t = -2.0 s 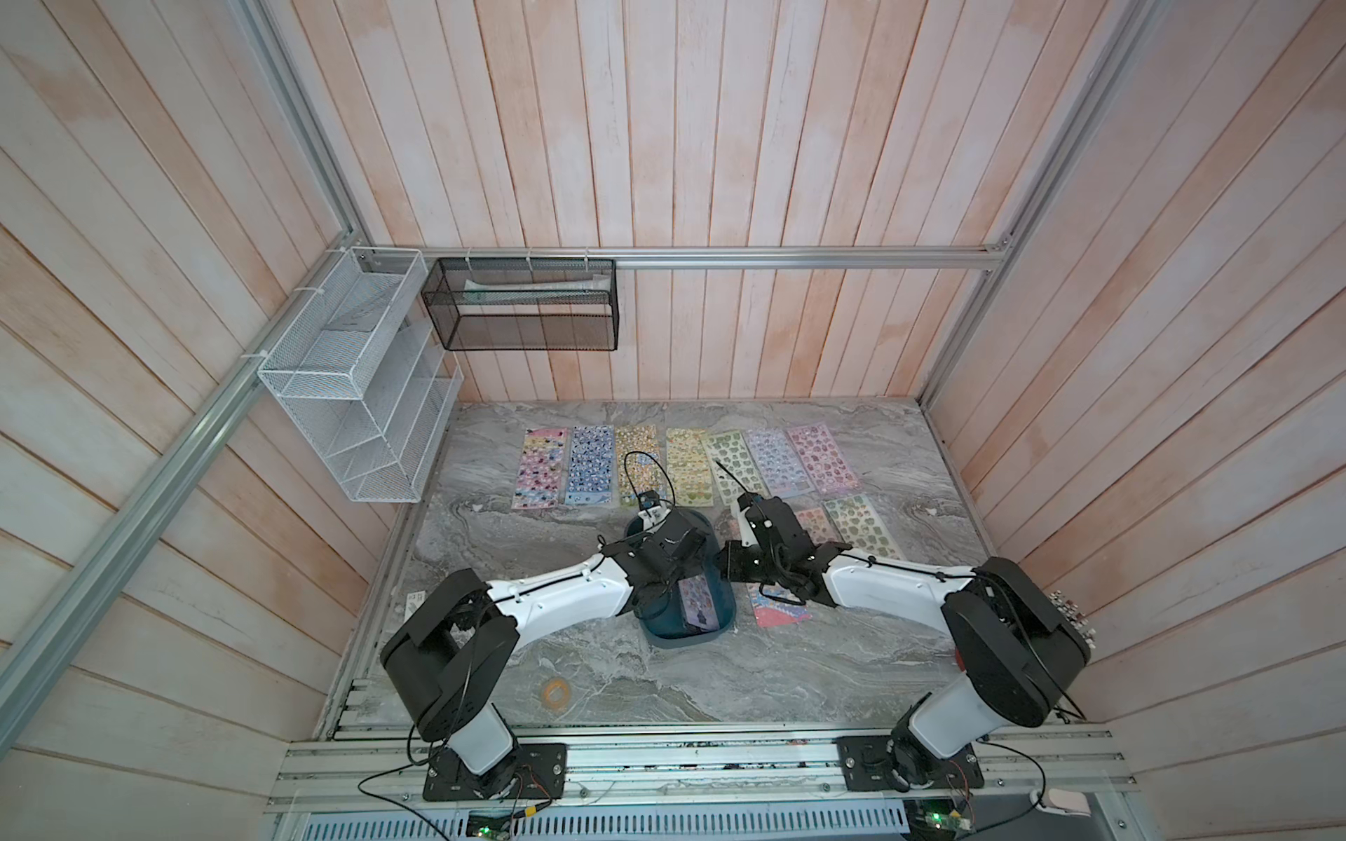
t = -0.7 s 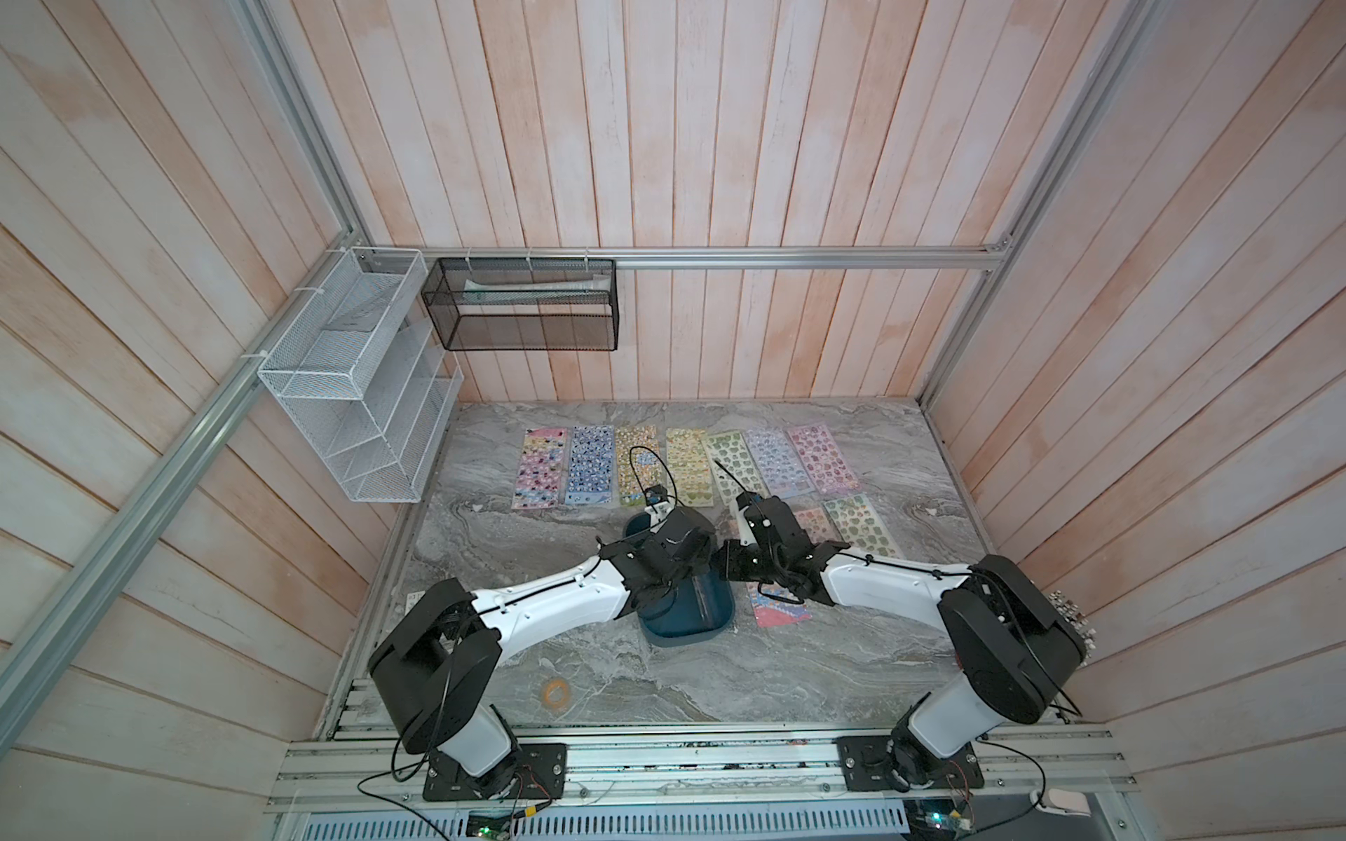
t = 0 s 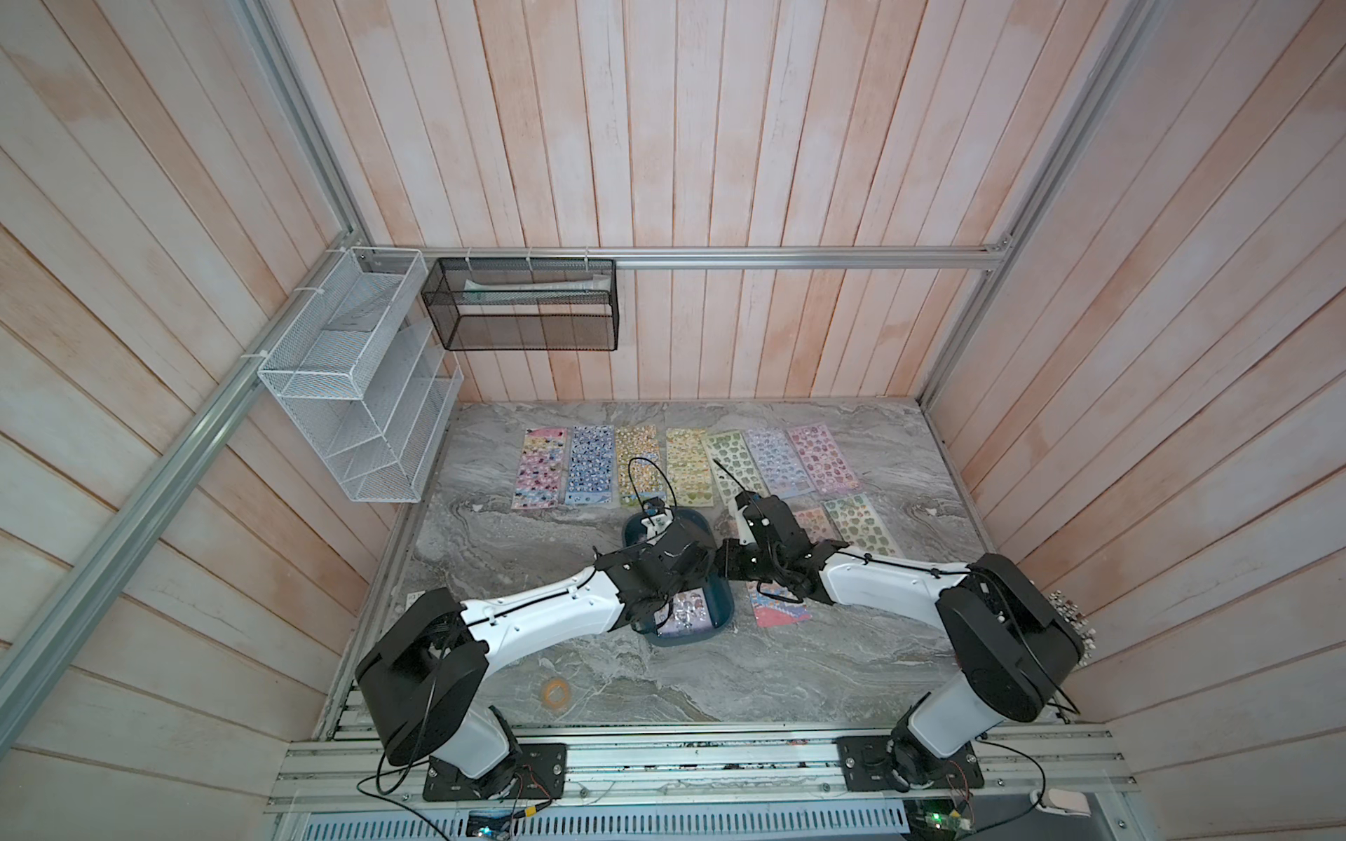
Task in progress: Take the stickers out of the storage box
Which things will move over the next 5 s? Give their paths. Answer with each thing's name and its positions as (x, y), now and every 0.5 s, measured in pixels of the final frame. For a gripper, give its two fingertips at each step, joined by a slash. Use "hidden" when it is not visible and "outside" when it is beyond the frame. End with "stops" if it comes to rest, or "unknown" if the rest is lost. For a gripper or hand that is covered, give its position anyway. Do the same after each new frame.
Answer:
teal storage box: (679, 576) (679, 571) (680, 568) (682, 568) (683, 568) (683, 568) (683, 570) (683, 570) (688, 560) (757, 507) (785, 489)
pink sticker sheet: (679, 580) (682, 578) (684, 576) (686, 576) (688, 576) (690, 572) (690, 568) (688, 566) (678, 546) (658, 561) (672, 571)
purple sticker sheet with black header: hidden hidden hidden hidden hidden hidden (686, 580) (686, 580) (688, 570) (749, 517) (776, 500)
robot's left gripper: (680, 561)/(692, 558) (654, 574)/(679, 568) (654, 579)/(683, 572) (658, 579)/(686, 572) (662, 577)/(683, 571) (667, 569)/(683, 564) (676, 560)/(687, 557) (683, 559)/(684, 559) (661, 519)/(662, 519) (616, 535)/(616, 535) (667, 567)/(667, 567)
robot's right gripper: (712, 559)/(715, 559) (715, 556)/(718, 556) (717, 547)/(720, 547) (720, 549)/(723, 549) (720, 549)/(722, 549) (719, 550)/(722, 550) (719, 552)/(722, 552) (718, 552)/(721, 552) (719, 542)/(722, 542) (795, 493)/(797, 493) (830, 488)/(833, 489)

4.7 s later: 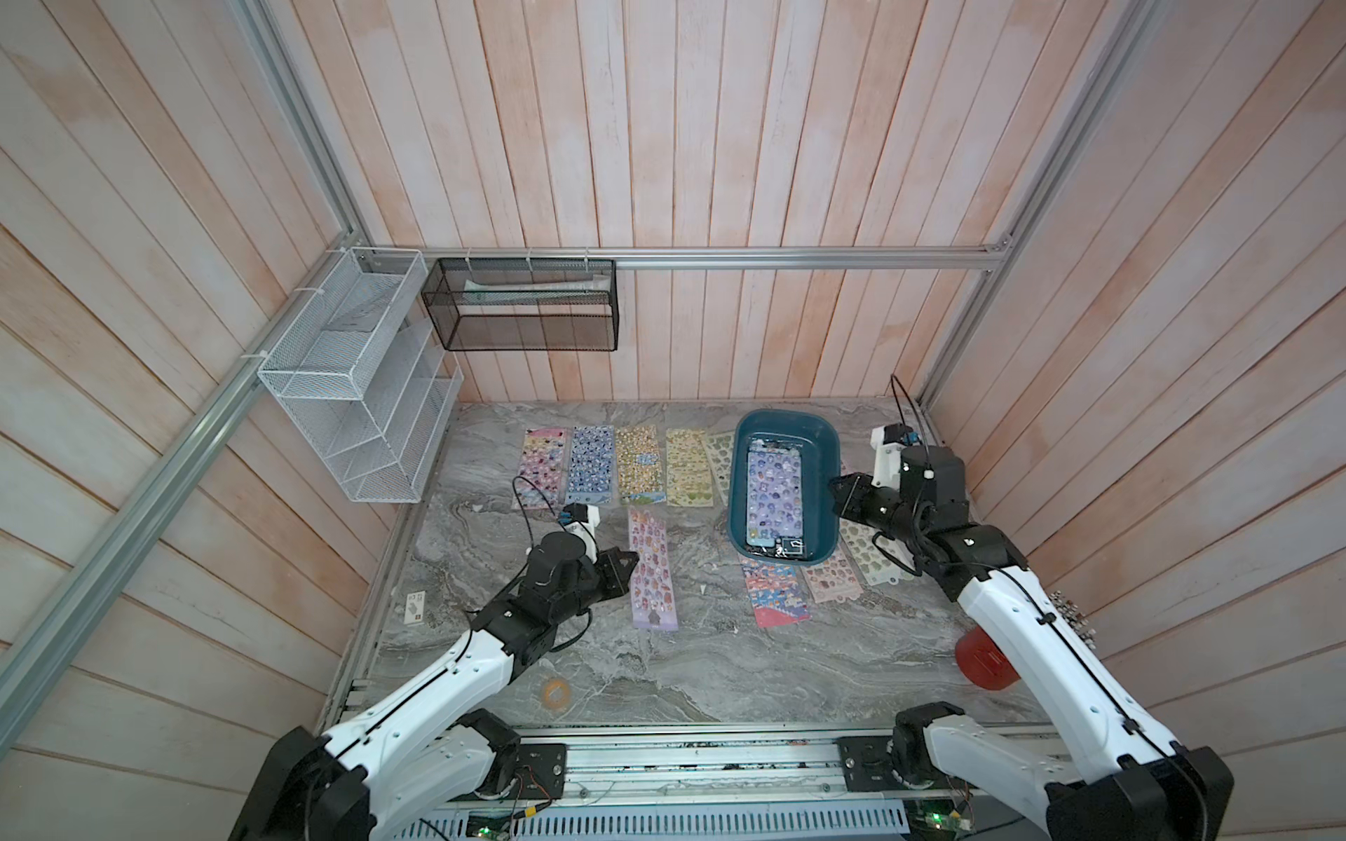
teal storage box: (784, 486) (786, 492) (787, 494) (772, 505) (688, 549) (669, 549) (650, 549) (644, 551) (646, 551) (643, 557) (639, 561)
pink sticker sheet: (650, 568) (686, 574) (711, 578) stops
purple sticker sheet with black header: (774, 496) (777, 503) (778, 507) (765, 517) (688, 561) (671, 561) (654, 561) (648, 563) (650, 561) (644, 567) (639, 571)
robot's left gripper: (637, 557)/(637, 556) (680, 566)/(680, 566) (694, 564)/(694, 564) (671, 548)/(692, 539) (595, 529)/(619, 521) (601, 549)/(628, 543) (617, 565)/(652, 558) (625, 565)/(663, 557) (627, 561)/(666, 552) (625, 553)/(663, 543) (612, 575)/(651, 566)
robot's right gripper: (829, 482)/(832, 483) (830, 487)/(833, 488) (831, 488)/(833, 489) (814, 494)/(817, 495) (727, 529)/(730, 529) (689, 529)/(692, 529) (686, 529)/(689, 529) (681, 531)/(684, 531) (682, 533)/(685, 533) (677, 538)/(679, 538) (672, 542)/(674, 542)

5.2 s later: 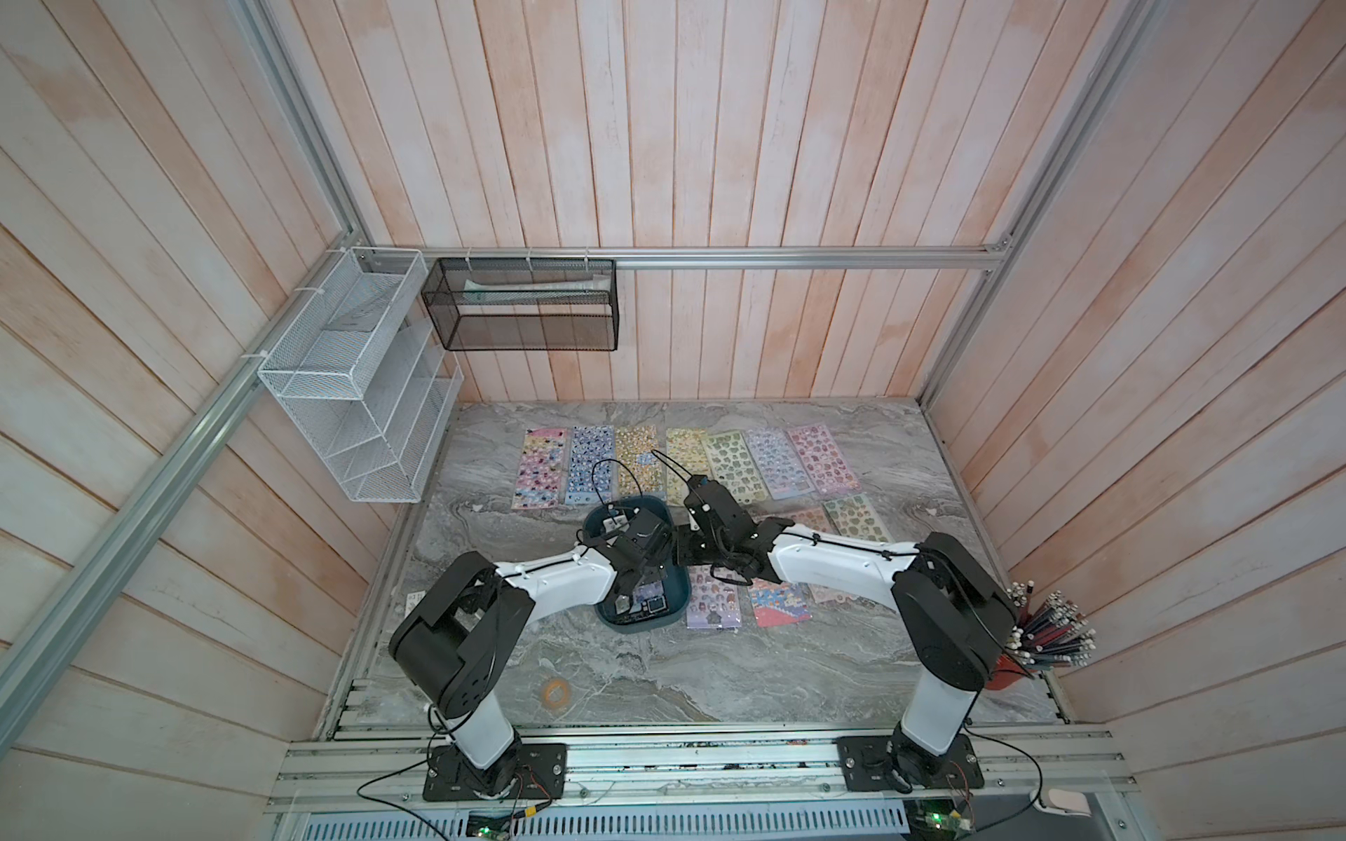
robot's left gripper: (612, 572)/(651, 561) (620, 570)/(659, 559) (615, 570)/(652, 558) (610, 570)/(649, 558) (620, 571)/(657, 558) (631, 567)/(662, 555) (640, 554)/(651, 550) (642, 548)/(642, 548) (625, 536)/(625, 536) (618, 540)/(641, 533) (611, 572)/(646, 560)

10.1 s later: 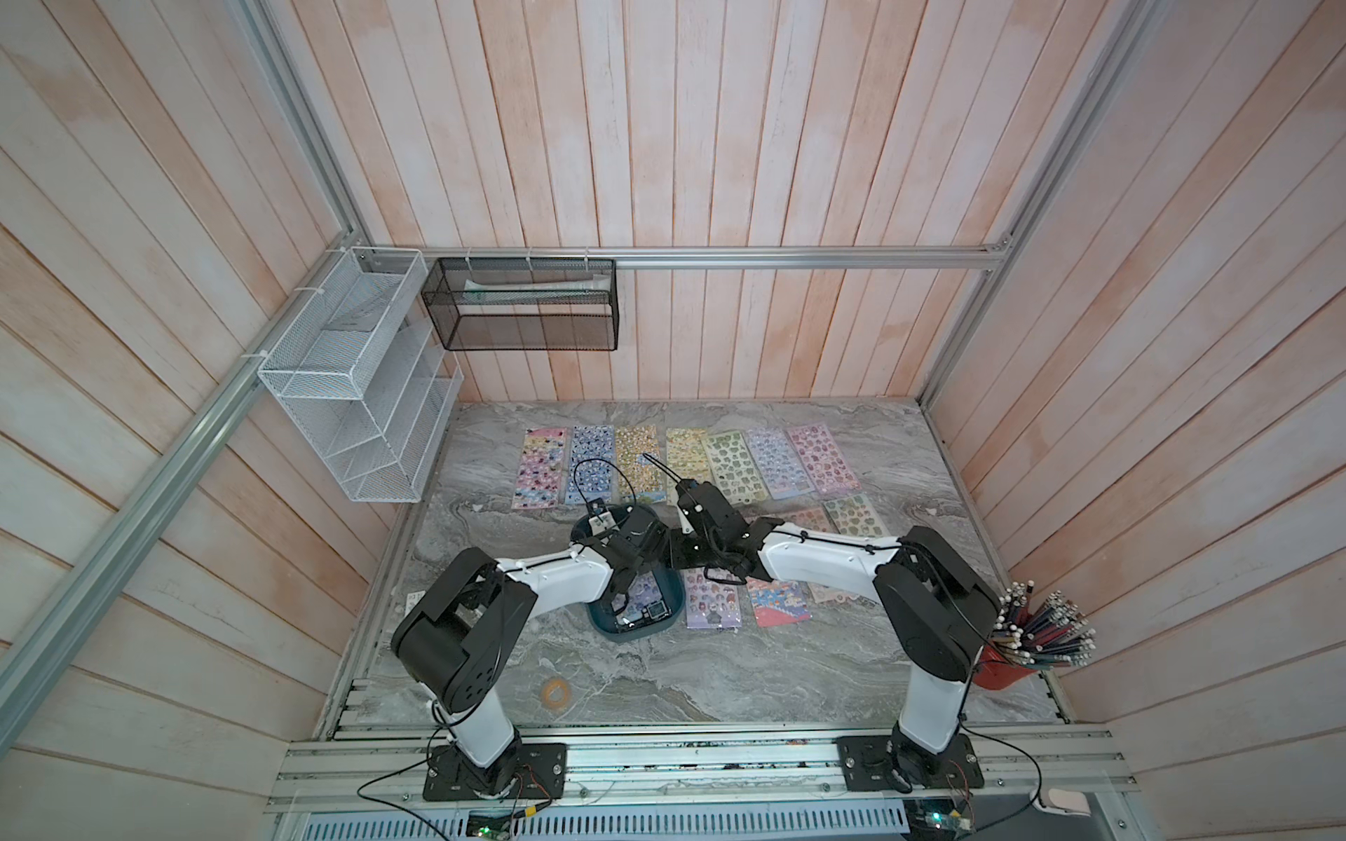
purple sticker sheet with black header: (633, 580) (642, 576) (650, 574) (652, 573) (652, 573) (652, 572) (654, 570) (658, 566) stops
robot's left gripper: (596, 568)/(639, 551) (614, 560)/(652, 542) (625, 570)/(657, 554) (631, 576)/(657, 562) (638, 575)/(660, 564) (640, 573)/(662, 562) (642, 570)/(662, 560) (649, 561)/(668, 551) stops
robot's right gripper: (664, 549)/(666, 549) (665, 550)/(667, 549) (665, 550)/(668, 549) (665, 550)/(667, 549) (664, 549)/(667, 549) (660, 545)/(677, 544) (668, 531)/(694, 528) (676, 536)/(691, 534) (672, 540)/(687, 538) (673, 549)/(686, 547) (677, 553)/(681, 552)

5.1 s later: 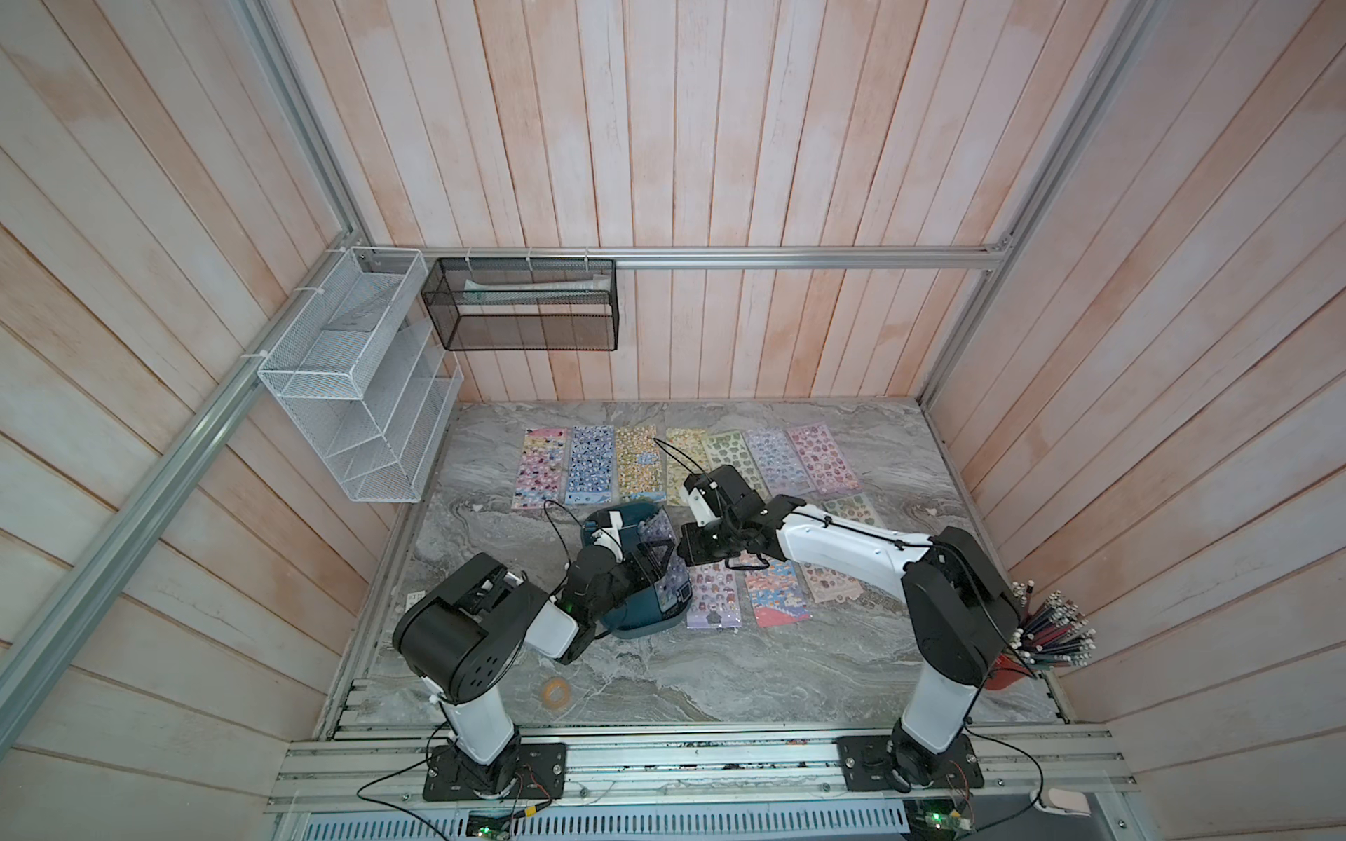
teal storage box: (637, 568) (639, 568) (642, 568) (639, 568) (634, 568) (592, 539) (556, 529) (540, 531) (535, 528) (529, 533) (533, 556)
purple sticker sheet with black header: (665, 561) (667, 559) (675, 545) (690, 534) (713, 524) (711, 538) (678, 554) (651, 568) (643, 574) (660, 571) (665, 570)
robot's left gripper: (655, 553)/(673, 544) (655, 547)/(674, 539) (623, 533)/(647, 525) (578, 577)/(608, 567) (590, 585)/(594, 583) (561, 561)/(563, 560) (509, 552)/(512, 551) (498, 554)/(500, 553) (495, 554)/(497, 553) (490, 560)/(493, 558) (500, 588)/(502, 587)
robot's right gripper: (678, 552)/(680, 552) (679, 552)/(679, 552) (682, 539)/(683, 539) (700, 528)/(701, 528) (722, 520)/(723, 520) (741, 523)/(742, 523) (682, 546)/(682, 546) (664, 560)/(665, 560) (663, 568)/(668, 569) (667, 526)/(690, 527) (679, 545)/(703, 544)

